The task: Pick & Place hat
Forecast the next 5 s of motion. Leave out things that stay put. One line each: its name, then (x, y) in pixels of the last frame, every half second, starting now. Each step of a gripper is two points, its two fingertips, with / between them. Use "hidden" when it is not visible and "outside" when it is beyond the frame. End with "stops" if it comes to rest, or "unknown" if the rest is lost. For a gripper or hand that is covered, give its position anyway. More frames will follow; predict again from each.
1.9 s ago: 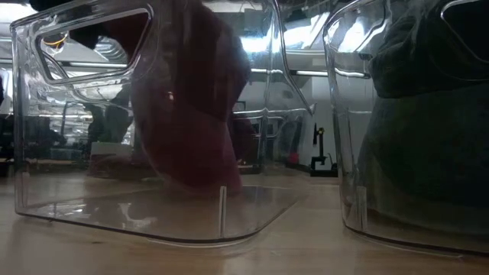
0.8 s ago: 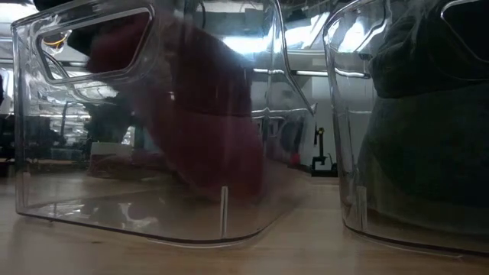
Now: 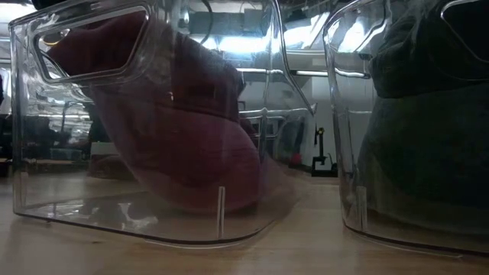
maroon baseball cap: (134, 164) (134, 164) (134, 164) (134, 164) (134, 164) (134, 164) (141, 163) (144, 160) (139, 159) (139, 153) hidden
black robot gripper: (138, 65)/(176, 61) (134, 50)/(172, 46) (125, 56)/(163, 52) (121, 89)/(156, 85) (117, 127)/(151, 123) (112, 152)/(143, 148) (122, 160)/(141, 157) (134, 153)/(145, 151) (138, 149)/(147, 147) (138, 123)/(147, 121) (143, 70)/(152, 69)

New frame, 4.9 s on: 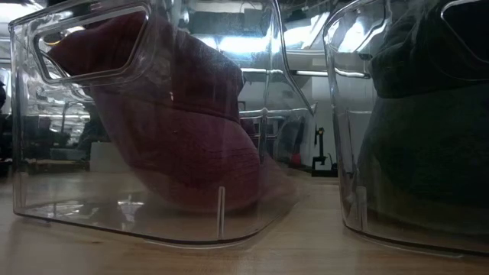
maroon baseball cap: hidden (157, 50) (141, 61) (76, 144) (67, 151) (66, 151) (67, 151) (73, 151) (85, 137) (125, 106) (141, 66)
black robot gripper: (141, 80)/(151, 79) (149, 31)/(158, 29) (134, 42)/(143, 40) (80, 118)/(89, 117) (69, 130)/(80, 128) (66, 133)/(83, 131) (67, 136)/(84, 134) (74, 137)/(86, 136) (86, 116)/(96, 115) (118, 83)/(128, 82) (136, 43)/(146, 42)

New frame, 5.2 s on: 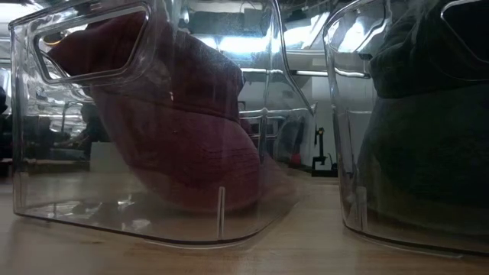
maroon baseball cap: (145, 50) (161, 31) (190, 19) (222, 10) (237, 9) (229, 22) (187, 34) (182, 76) (182, 92) (180, 99) (180, 103)
black robot gripper: (141, 27)/(151, 25) (154, 8)/(164, 6) outside outside outside outside outside (191, 27)/(206, 27) (195, 50)/(210, 50) (189, 61)/(210, 61) (185, 71)/(211, 71)

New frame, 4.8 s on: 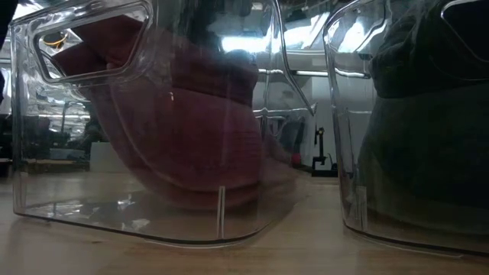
maroon baseball cap: hidden hidden hidden hidden hidden hidden hidden hidden hidden (222, 130) (206, 89)
black robot gripper: (187, 65)/(210, 65) (183, 76)/(213, 76) (177, 71)/(211, 71) (164, 47)/(198, 44) (150, 35)/(184, 31) (136, 74)/(168, 71) (121, 114)/(152, 110) (118, 152)/(149, 146) (143, 157)/(164, 153) (183, 132)/(196, 128) (189, 88)/(200, 84)

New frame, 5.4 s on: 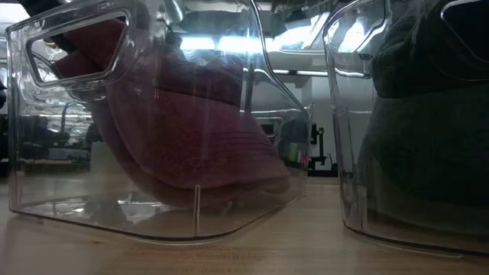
maroon baseball cap: (176, 92) hidden hidden (141, 136) (141, 148) (141, 160) stops
black robot gripper: (164, 88)/(176, 84) (149, 107)/(160, 103) (138, 120)/(150, 116) (130, 132)/(142, 128) (132, 140)/(146, 136) (134, 149)/(149, 145) (134, 146)/(155, 142) (137, 142)/(163, 138) (141, 144)/(167, 141) (143, 149)/(165, 146) (145, 153)/(160, 151)

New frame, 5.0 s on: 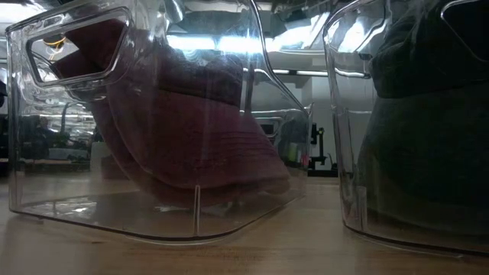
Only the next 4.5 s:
maroon baseball cap: (145, 160) (147, 158) (151, 150) hidden hidden (164, 69) (176, 52) (192, 31) (232, 17) (279, 5)
black robot gripper: (145, 153)/(160, 151) (145, 148)/(157, 147) (145, 136)/(157, 134) (145, 116)/(157, 114) (148, 86)/(160, 85) (152, 50)/(163, 48) (164, 27)/(175, 25) (177, 8)/(188, 6) outside outside

